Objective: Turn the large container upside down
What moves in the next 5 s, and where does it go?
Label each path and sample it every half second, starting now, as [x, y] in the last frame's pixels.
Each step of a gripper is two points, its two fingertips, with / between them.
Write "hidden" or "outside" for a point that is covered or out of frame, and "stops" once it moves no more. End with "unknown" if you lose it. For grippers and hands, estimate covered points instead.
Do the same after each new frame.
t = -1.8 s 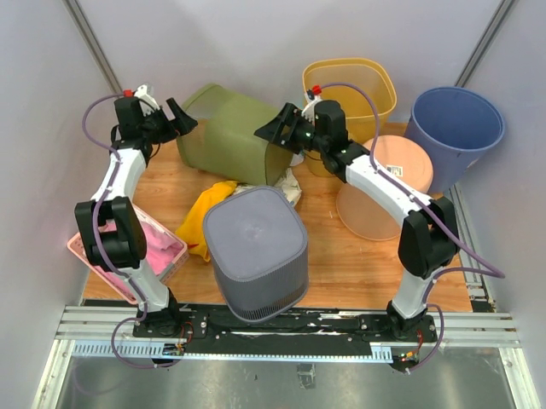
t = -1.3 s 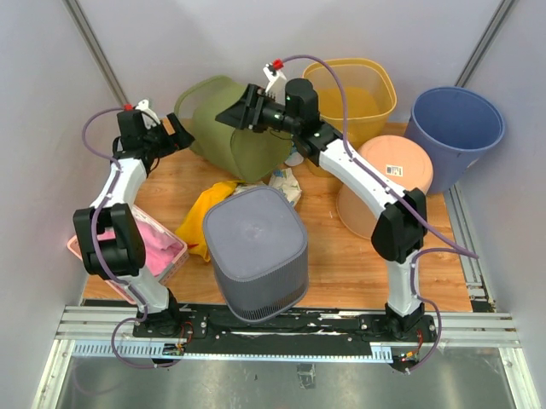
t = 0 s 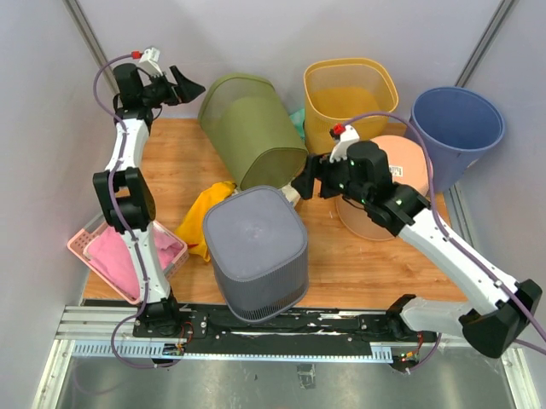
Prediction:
olive green bin: [251, 131] [253, 139] [256, 149] [253, 146] [244, 133] [246, 126] [252, 124] [250, 122] [244, 120] [226, 121] [209, 121]
white patterned cloth: [275, 189] [281, 195] [289, 201] stops
robot's left gripper: [188, 91]/[204, 88] [211, 100]/[216, 98] [211, 134]/[217, 133] [203, 145]/[214, 143] [196, 153]/[209, 149] [191, 169]/[207, 160] [172, 154]/[192, 143] [161, 139]/[183, 129] [162, 135]/[186, 127] [162, 139]/[186, 130] [156, 130]/[182, 122]
robot's right gripper: [293, 182]/[317, 176] [299, 191]/[323, 188] [289, 179]/[309, 184] [273, 161]/[289, 167] [249, 116]/[262, 121] [192, 124]/[204, 125] [198, 123]/[211, 123] [254, 98]/[276, 93] [258, 104]/[281, 103] [252, 97]/[273, 97] [205, 130]/[218, 126]

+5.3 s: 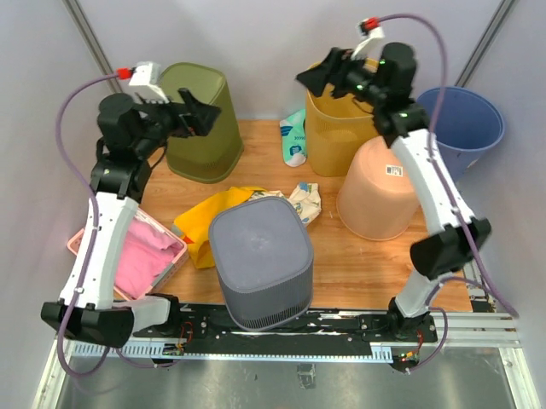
yellow bin: [350, 114] [341, 114] [330, 115] [318, 114] [323, 125] [327, 135] [329, 139] [331, 139] stops
teal sock: [294, 138] hidden hidden hidden hidden hidden hidden [288, 147] [288, 147] [288, 147] [284, 145]
robot's left gripper: [190, 107]/[219, 107] [235, 123]/[263, 126] [237, 125]/[264, 126] [244, 127]/[270, 127] [254, 129]/[278, 127] [265, 126]/[289, 121] [274, 132]/[296, 125] [272, 132]/[294, 123] [262, 140]/[284, 129] [270, 142]/[290, 131] [284, 124]/[299, 112]
robot's right gripper: [294, 78]/[314, 75] [316, 93]/[340, 84] [313, 112]/[314, 111] [329, 84]/[329, 85] [355, 97]/[359, 102] [375, 108]/[387, 112] [376, 116]/[384, 118] [374, 119]/[383, 122] stops

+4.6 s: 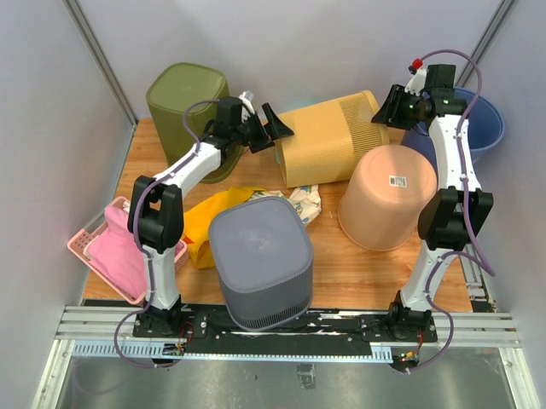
yellow bin: [331, 139] [332, 134] [306, 140] [297, 151] [298, 148] [306, 141] [316, 128] [324, 126] [313, 126] [298, 126] [288, 125]
teal sock: [288, 147] [282, 145] [254, 157] [248, 165] [248, 165] [254, 163] [260, 164] [259, 163] [255, 162] [249, 161] [245, 160]
robot's left gripper: [274, 143]/[292, 132] [286, 113]/[301, 101] [324, 88]/[336, 80] [315, 107]/[333, 99] [242, 123]/[265, 114] [262, 141]/[282, 130] [300, 101]/[316, 92] [318, 99]/[333, 89] [311, 99]/[328, 91] [275, 86]/[301, 81] [278, 79]/[307, 78]
robot's right gripper: [372, 120]/[383, 123] [375, 120]/[386, 123] [355, 123]/[366, 126] [345, 124]/[355, 127] [347, 124]/[357, 126] [353, 121]/[364, 124] [364, 120]/[377, 123] [363, 128]/[378, 132] [360, 125]/[375, 129] [330, 126]/[347, 126] [404, 102]/[431, 102]

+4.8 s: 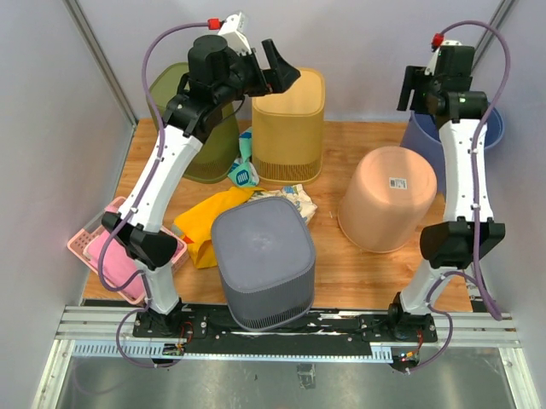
blue bucket: [450, 137] [439, 135] [396, 132] [372, 136] [374, 134] [375, 133] [379, 131] [388, 128] stops
grey bin: [264, 262] [264, 262] [264, 262] [264, 262] [265, 262] [265, 262] [272, 259] [284, 253] stops
peach bucket: [387, 199] [387, 200] [385, 201] [383, 203] [382, 204] [382, 204] [382, 204] [382, 205] [380, 208] [377, 211] [376, 211]
robot's left gripper: [270, 76]/[298, 72] [281, 96]/[310, 96] [299, 100]/[325, 100] [323, 109]/[347, 111] [333, 124]/[359, 127] [333, 125]/[359, 129] [337, 128]/[363, 131] [341, 151]/[365, 154] [339, 142]/[364, 150] [345, 144]/[371, 153] [348, 142]/[374, 152]
robot's right gripper: [399, 103]/[427, 106] [403, 125]/[412, 124] [382, 97]/[383, 97] [400, 121]/[406, 130] [418, 130]/[425, 134] [417, 128]/[426, 133] [417, 126]/[418, 127] [410, 147]/[410, 147] [403, 156]/[403, 156] [398, 164]/[397, 165] [403, 157]/[399, 165]

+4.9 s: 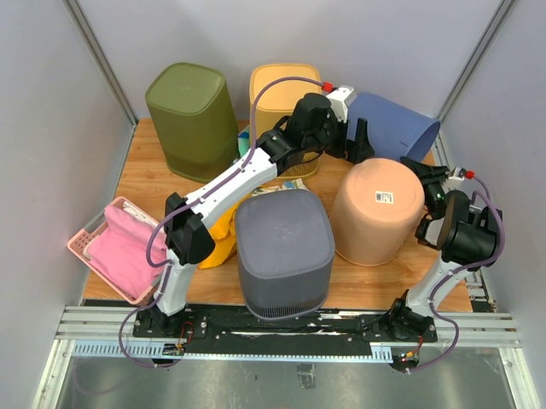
blue bucket: [390, 130] [391, 129] [392, 129] [394, 129] [392, 126] [386, 122] [389, 121] [391, 125] [393, 136] [394, 145] [392, 147]
robot's left gripper: [348, 143]/[373, 152] [347, 141]/[373, 152] [344, 139]/[370, 150] [341, 145]/[367, 155] [340, 148]/[366, 158] [340, 148]/[366, 159] [343, 150]/[369, 161] [347, 151]/[372, 162] [351, 154]/[376, 167] [339, 148]/[366, 161] [266, 133]/[300, 145]
robot's right gripper: [403, 157]/[400, 162] [414, 141]/[412, 152] [423, 123]/[426, 136] [420, 126]/[420, 128] [419, 122]/[419, 123] [413, 125]/[412, 126] [417, 155]/[417, 155] [414, 168]/[413, 169] [404, 185]/[400, 198] [422, 192]/[425, 214] [462, 204]/[480, 228]

